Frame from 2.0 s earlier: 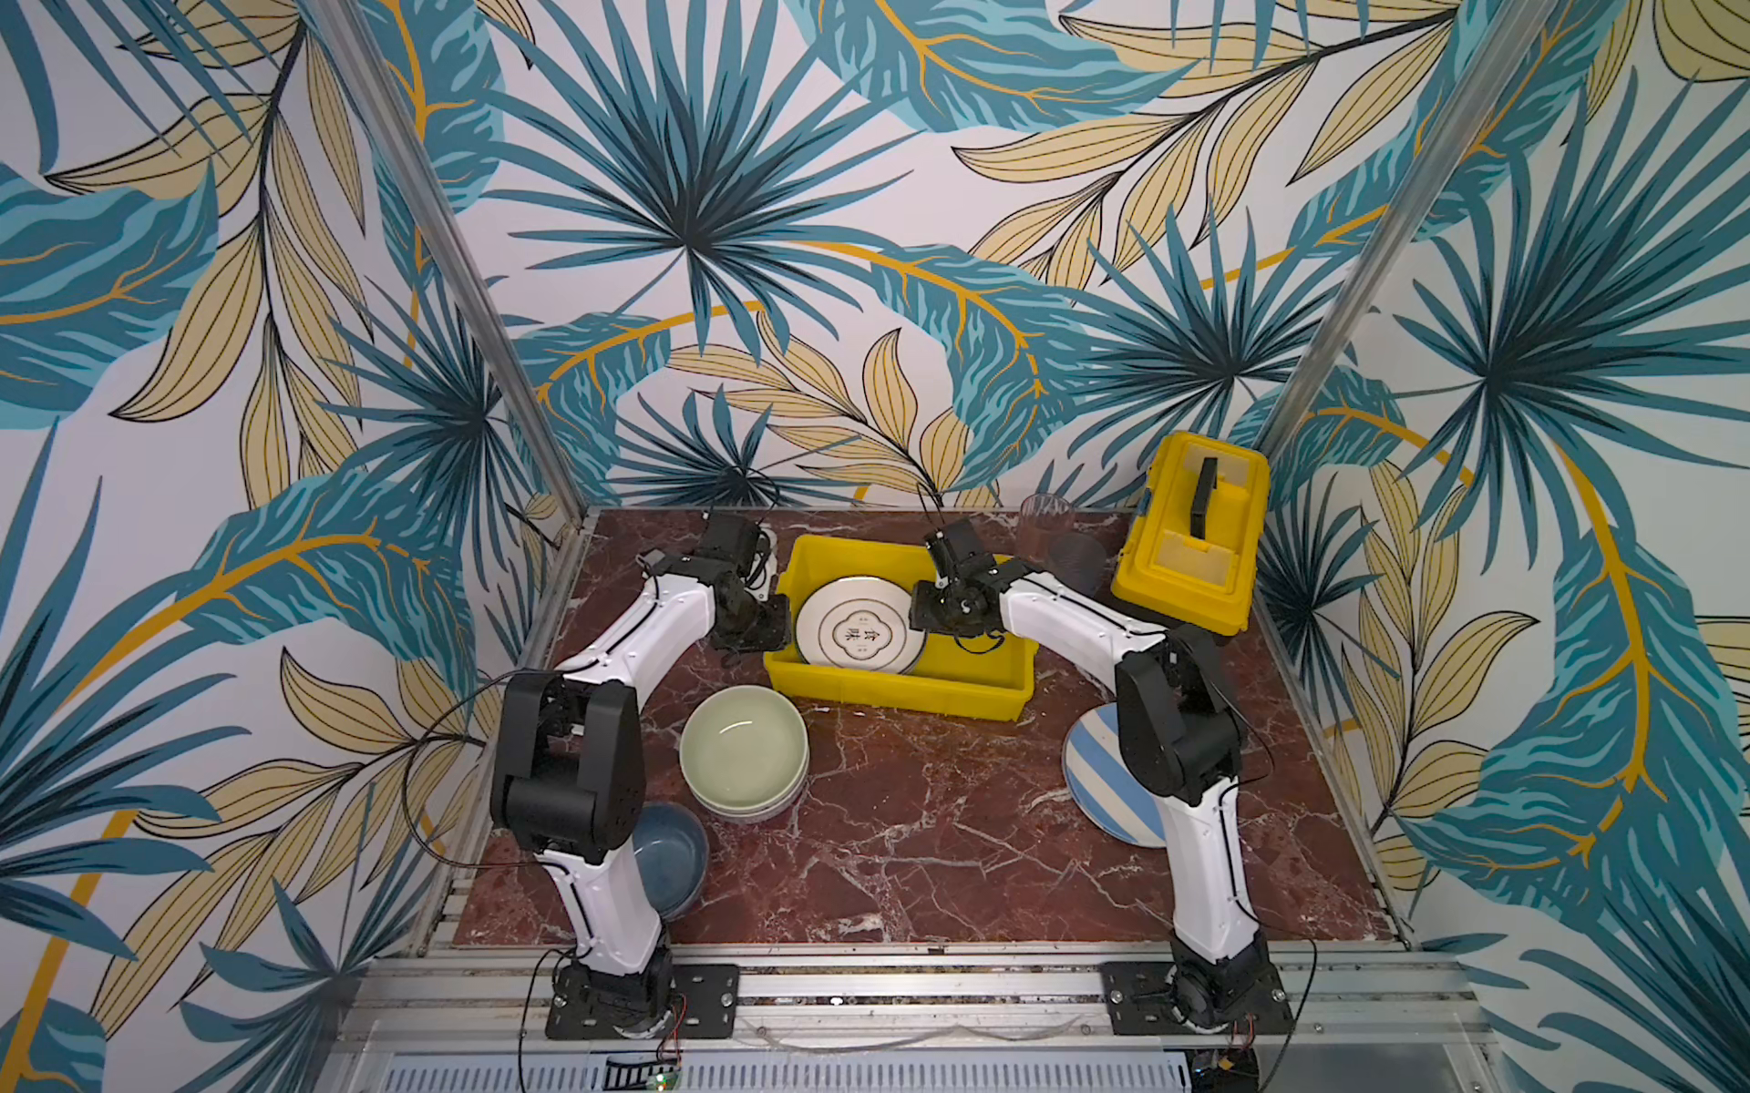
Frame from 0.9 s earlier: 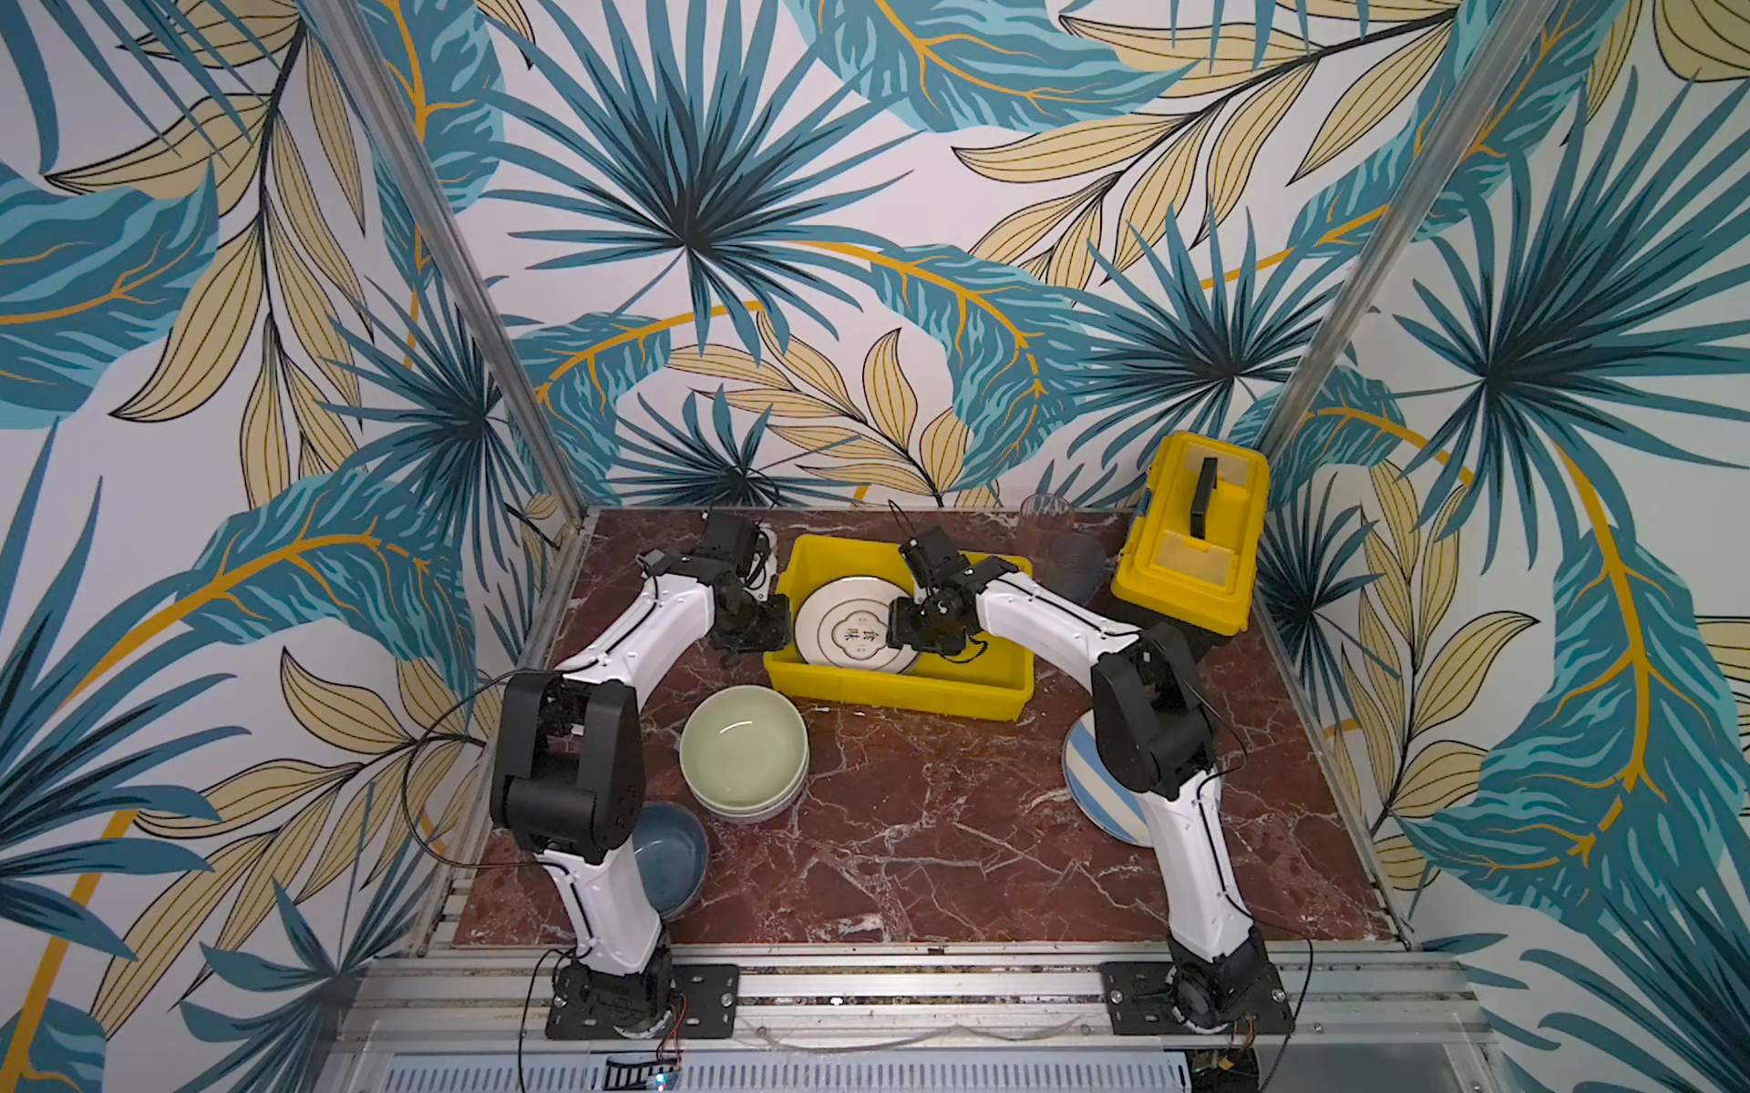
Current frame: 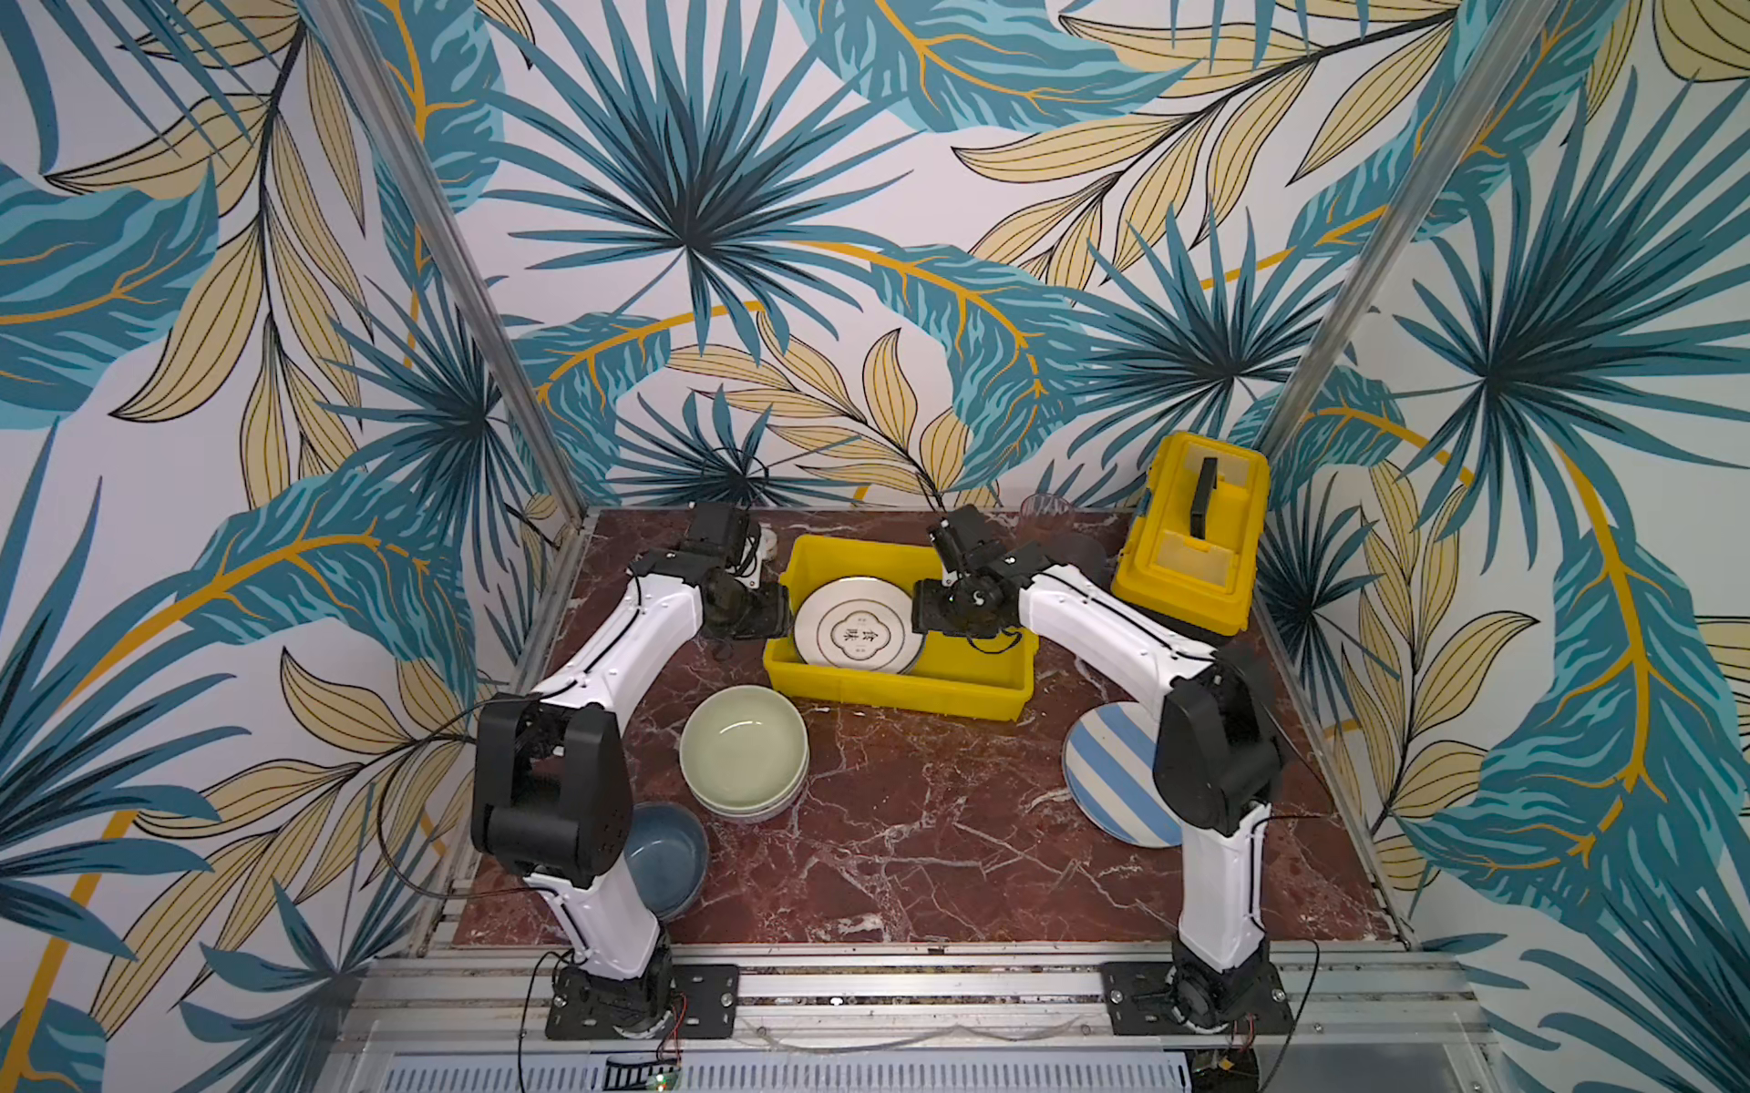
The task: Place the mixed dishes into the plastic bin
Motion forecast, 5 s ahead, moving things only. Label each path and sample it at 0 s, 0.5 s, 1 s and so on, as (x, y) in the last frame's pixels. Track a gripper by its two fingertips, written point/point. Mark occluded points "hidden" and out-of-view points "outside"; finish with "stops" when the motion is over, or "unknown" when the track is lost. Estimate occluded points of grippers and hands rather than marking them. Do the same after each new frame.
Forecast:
blue and white striped plate: (1140, 773) (1140, 773) (1140, 773) (1140, 773) (1127, 776) (1089, 787) (1064, 795) (1060, 795) (1043, 799) (1012, 807) (987, 815)
robot's left gripper: (752, 626)/(789, 622) (792, 606)/(841, 614) (895, 686)/(938, 703) (912, 686)/(955, 704) (912, 682)/(952, 699) (913, 686)/(951, 701) (881, 743)/(920, 759) (898, 757)/(940, 773) (912, 770)/(950, 784) (900, 795)/(932, 807) (903, 805)/(919, 809)
robot's right gripper: (914, 618)/(956, 622) (1063, 667)/(1110, 674) (1160, 755)/(1211, 781) (1179, 731)/(1230, 762) (1159, 732)/(1199, 757) (1123, 749)/(1162, 767) (1083, 772)/(1121, 787) (1097, 767)/(1145, 784) (1084, 783)/(1124, 798) (1044, 803)/(1082, 813) (1036, 798)/(1076, 808)

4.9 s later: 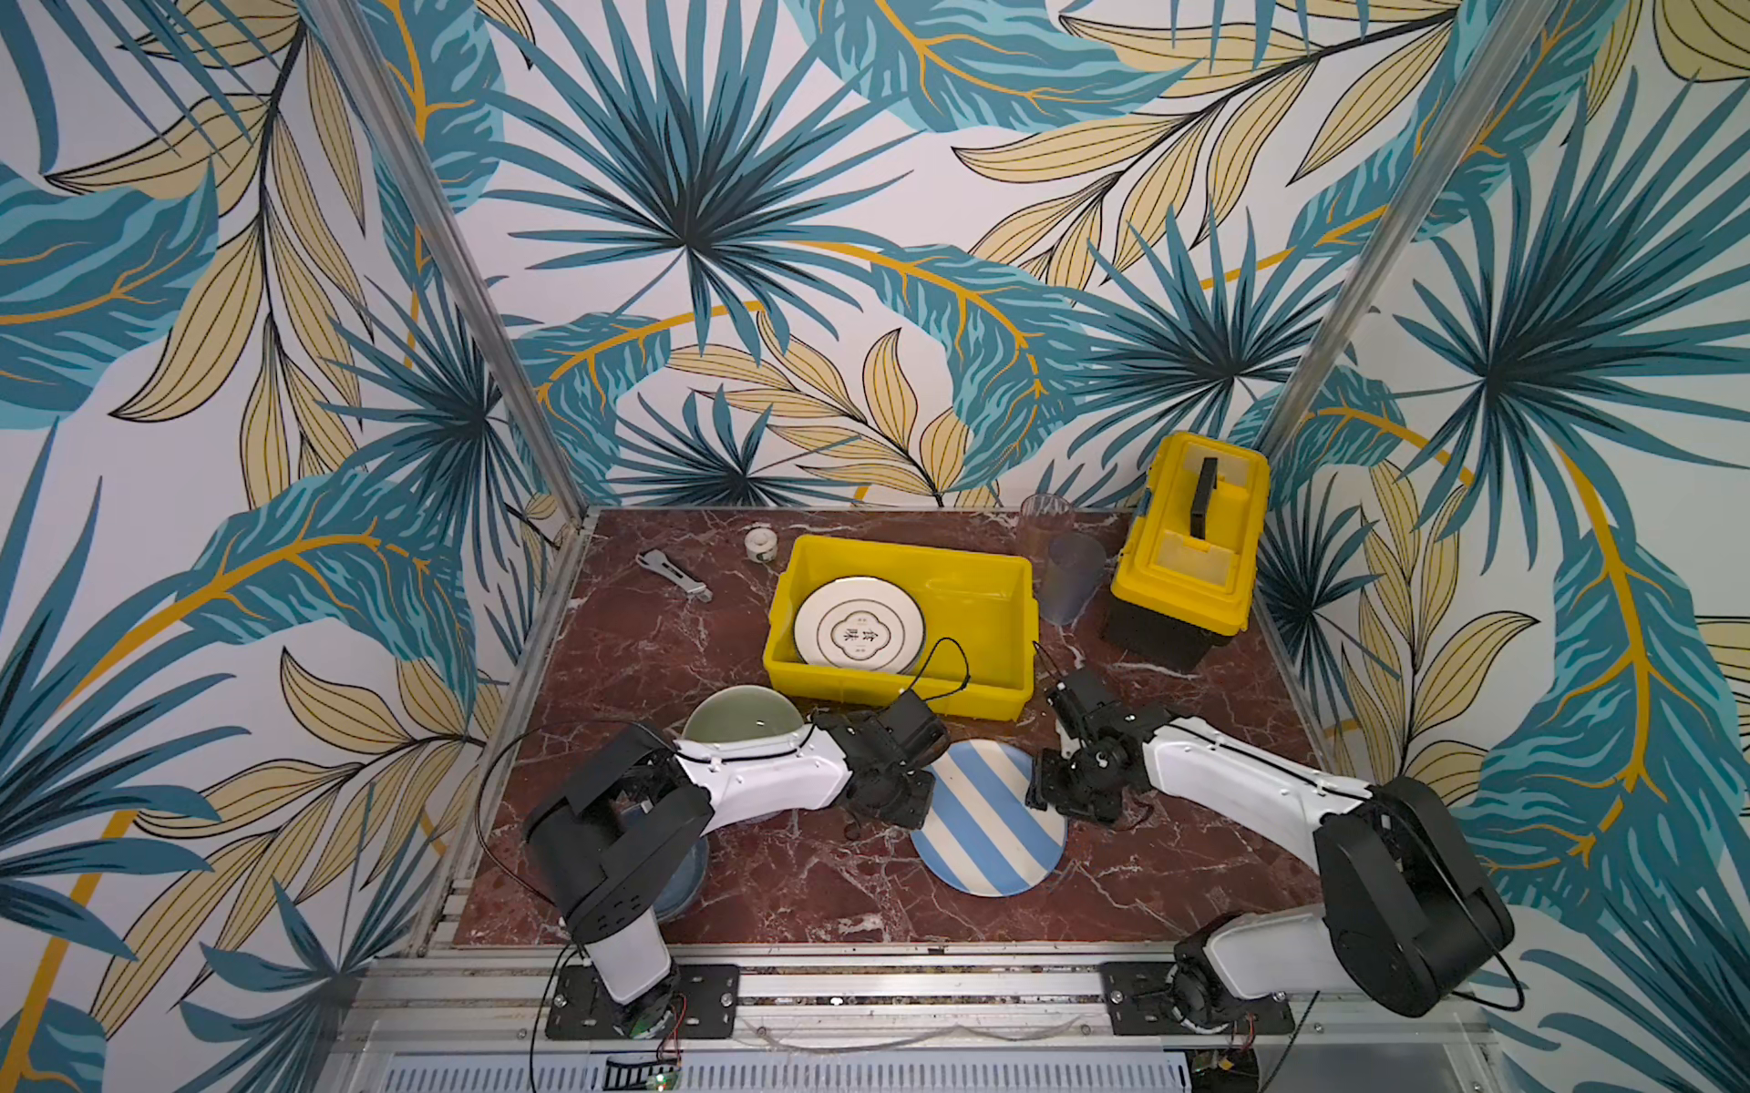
blue and white striped plate: (987, 814) (987, 820) (987, 825) (987, 825) (985, 825) (984, 815) (984, 806) (987, 801) (990, 802) (982, 771) (957, 667)
robot's left gripper: (900, 805)/(919, 811) (910, 803)/(920, 806) (913, 801)/(921, 803) (913, 799)/(922, 800) (915, 793)/(923, 794) (912, 787)/(920, 789) (913, 785)/(921, 787) (902, 790)/(915, 793) (895, 768)/(919, 773) (849, 707)/(878, 707) (754, 646)/(795, 637)
robot's right gripper: (1029, 802)/(1068, 812) (1038, 794)/(1072, 803) (1043, 821)/(1067, 828) (1042, 822)/(1063, 830) (1042, 828)/(1060, 835) (1042, 812)/(1056, 819) (1027, 781)/(1033, 785) (1030, 779)/(1033, 780) (1036, 778)/(1039, 779) (1026, 765)/(1028, 766) (1007, 644)/(1009, 645)

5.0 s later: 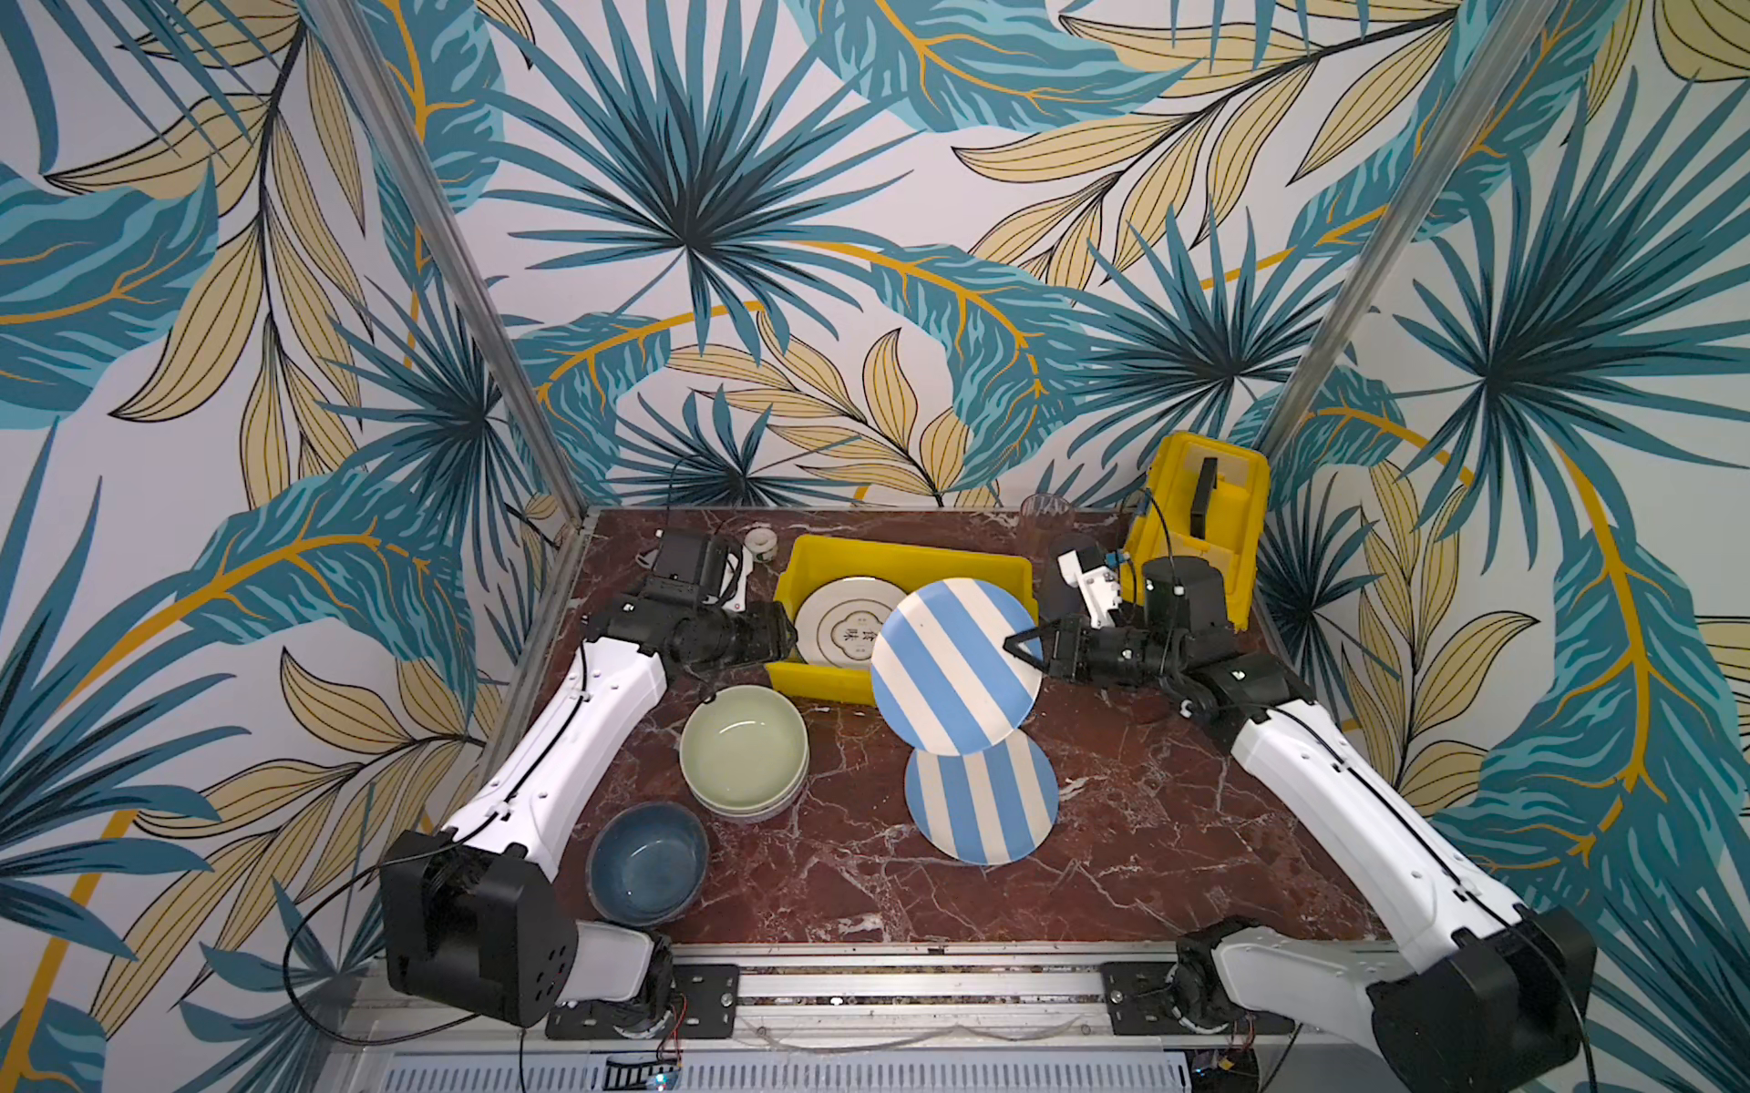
blue and white striped plate: (957, 667) (924, 620) (889, 604) (868, 609) (864, 615) stops
robot's right gripper: (1007, 644)/(1009, 645) (975, 579)/(977, 580) (924, 595)/(926, 596) (905, 599)/(907, 600) (897, 611)/(907, 616) (903, 629)/(919, 634) (895, 631)/(917, 636) (898, 630)/(925, 635) (908, 633)/(939, 637) (920, 623)/(955, 626) (916, 618)/(956, 621)

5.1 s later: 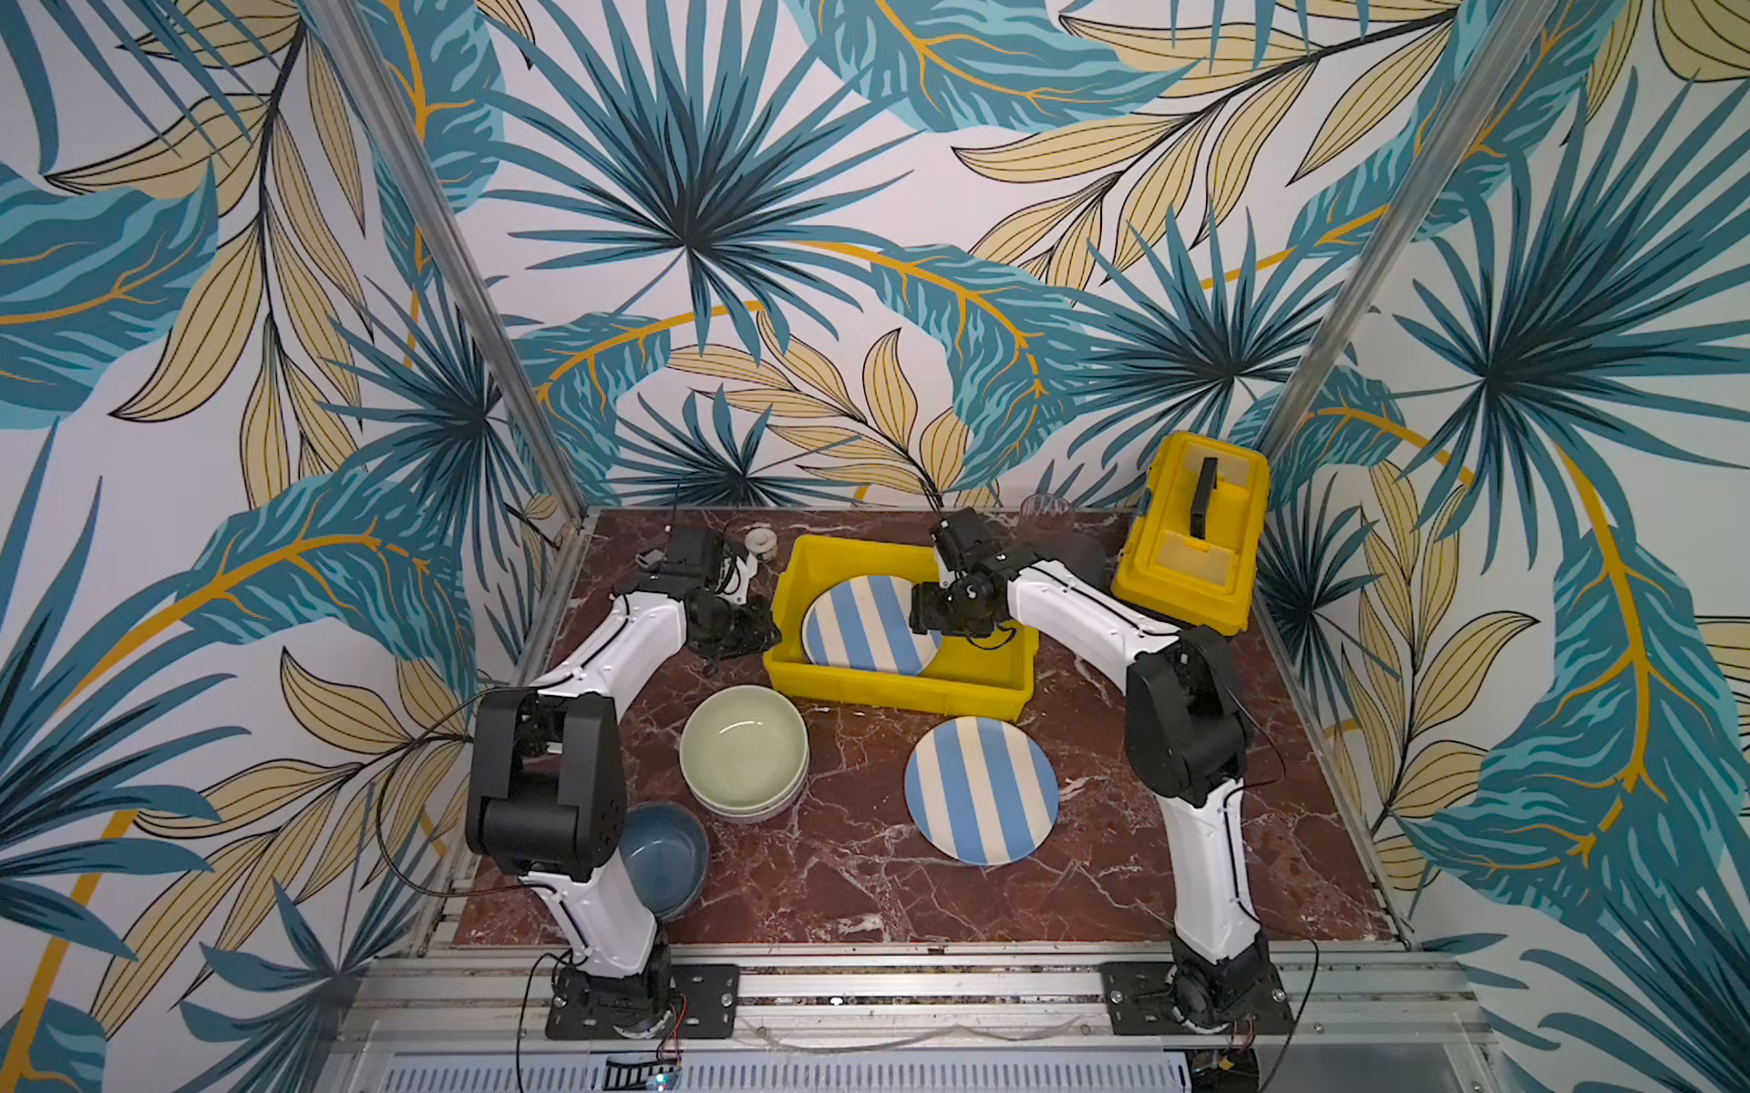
robot's left gripper: (768, 640)/(779, 637) (769, 640)/(780, 637) (768, 638)/(780, 635) (750, 625)/(779, 620) (813, 680)/(848, 685) (874, 765)/(903, 773) (898, 805)/(919, 810) (907, 797)/(919, 800) (914, 794)/(922, 796) (929, 797)/(936, 799) (921, 792)/(942, 798)
robot's right gripper: (912, 622)/(952, 624) (889, 628)/(928, 631) (884, 628)/(923, 631) (911, 604)/(955, 606) (985, 705)/(1021, 702) (1019, 788)/(1047, 791) (1042, 795)/(1069, 805) (1034, 792)/(1058, 805) (1027, 793)/(1046, 804) (1035, 786)/(1043, 790) (1047, 788)/(1050, 789)

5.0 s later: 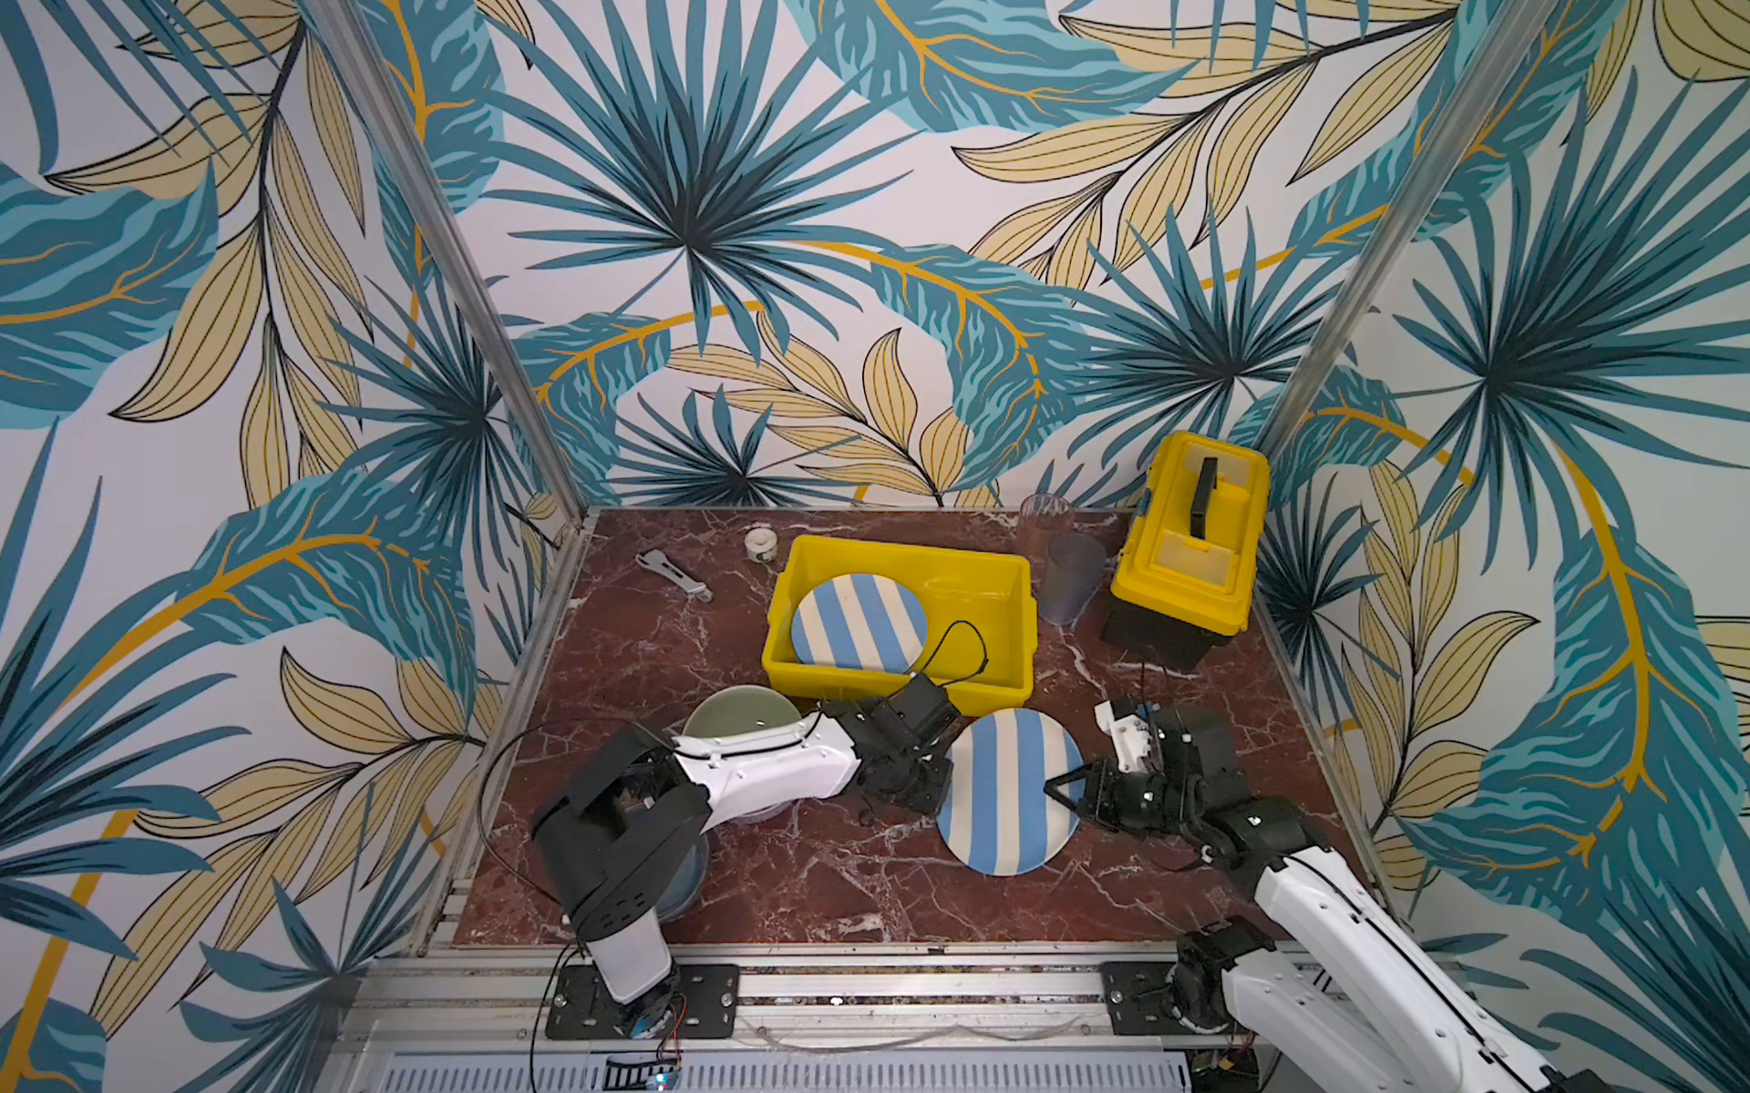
blue and white striped plate: (1009, 792) (987, 730) (942, 607) (882, 595) (861, 603) (861, 610) stops
robot's left gripper: (921, 792)/(942, 798) (890, 688)/(937, 698) (771, 657)/(831, 658) (734, 670)/(795, 668) (720, 666)/(781, 664) (719, 666)/(779, 663) (725, 671)/(785, 667) (726, 671)/(786, 668) (726, 670)/(784, 667) (676, 695)/(725, 681) (675, 737)/(714, 724)
robot's right gripper: (1047, 788)/(1050, 789) (1028, 720)/(1031, 721) (980, 593)/(982, 595) (908, 583)/(910, 584) (889, 599)/(891, 601) (882, 600)/(896, 607) (896, 622)/(916, 628) (906, 614)/(933, 618) (912, 613)/(941, 615) (910, 598)/(940, 598) (913, 634)/(942, 632)

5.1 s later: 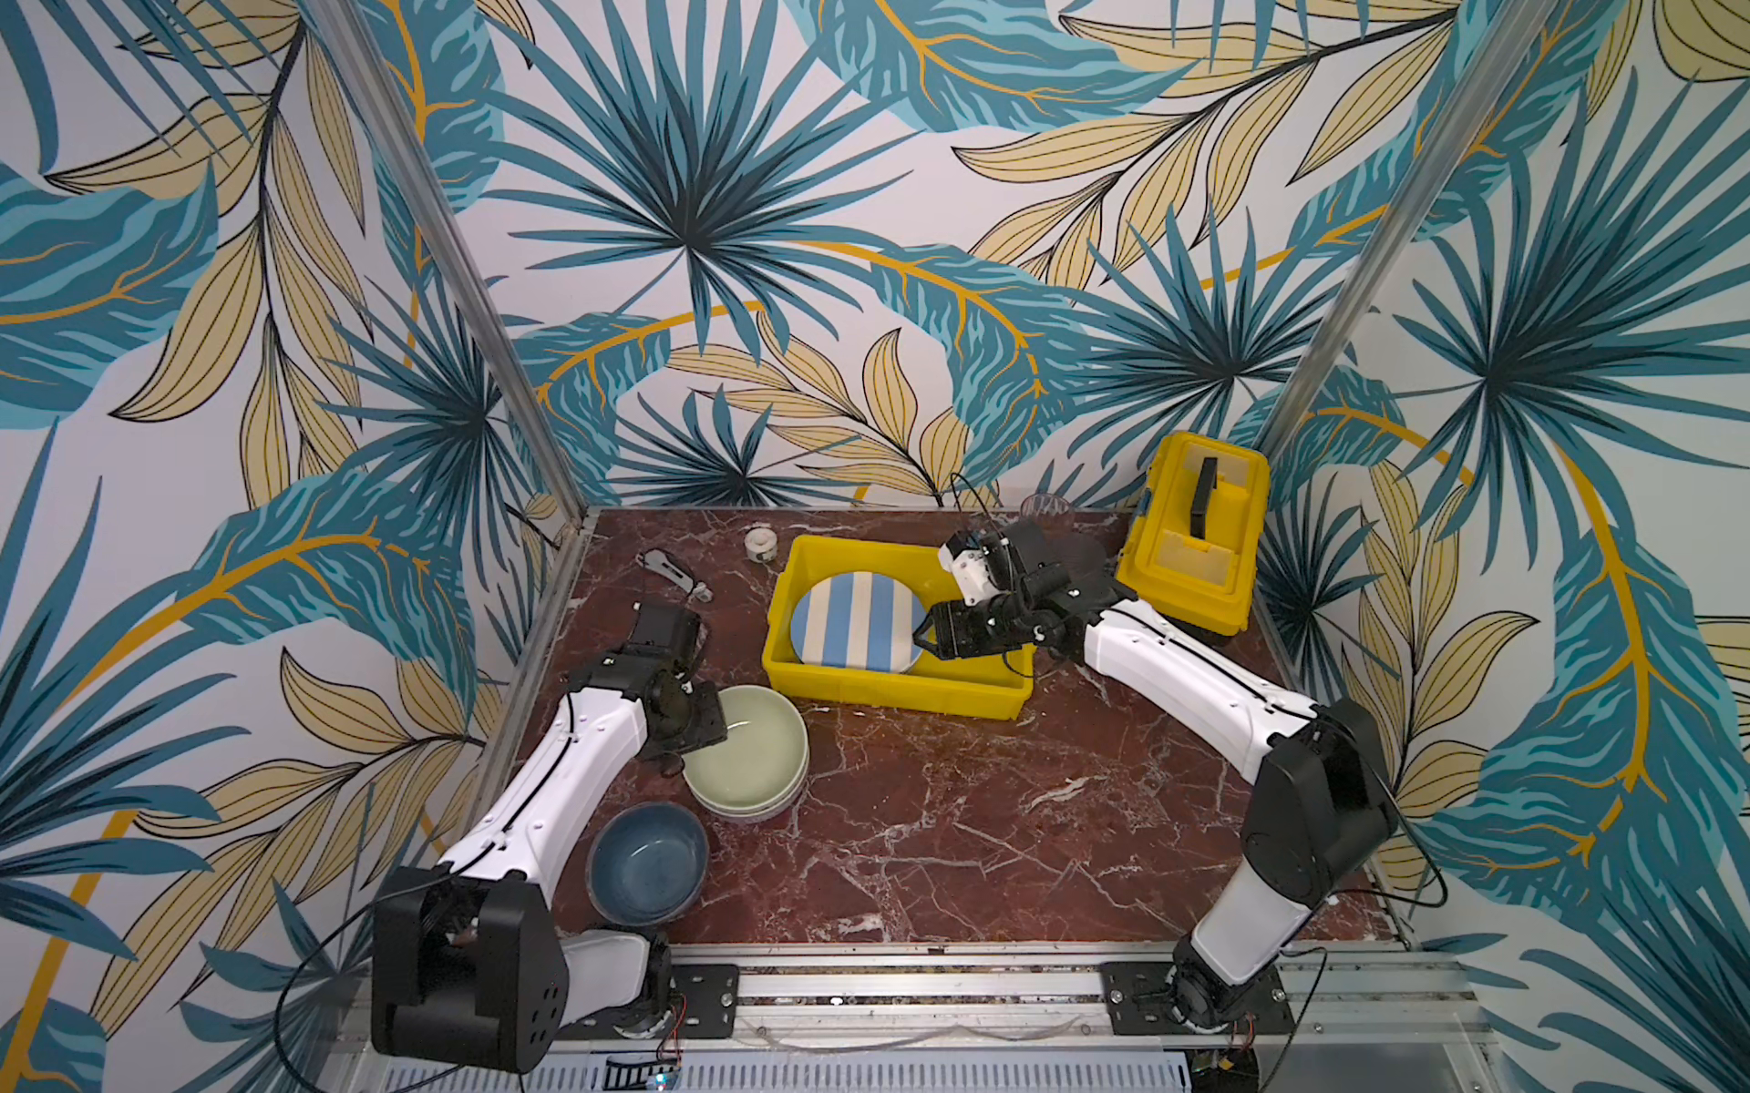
pale green bowl: (744, 749) (744, 749) (748, 745) (753, 742) (759, 721) (774, 687) (802, 650) (831, 613) (848, 590) stops
robot's left gripper: (681, 742)/(714, 731) (685, 750)/(703, 744) (695, 755)/(699, 754) (696, 762)/(700, 761) (698, 739)/(702, 738) (713, 696)/(718, 695) (741, 652)/(745, 651) (788, 609)/(792, 608) (801, 608)/(805, 606) stops
robot's right gripper: (916, 638)/(946, 635) (927, 645)/(958, 639) (928, 646)/(960, 640) (928, 646)/(959, 639) (928, 648)/(960, 641) (939, 644)/(972, 637) (963, 652)/(999, 644) (984, 660)/(1023, 651) (984, 669)/(1023, 660) stops

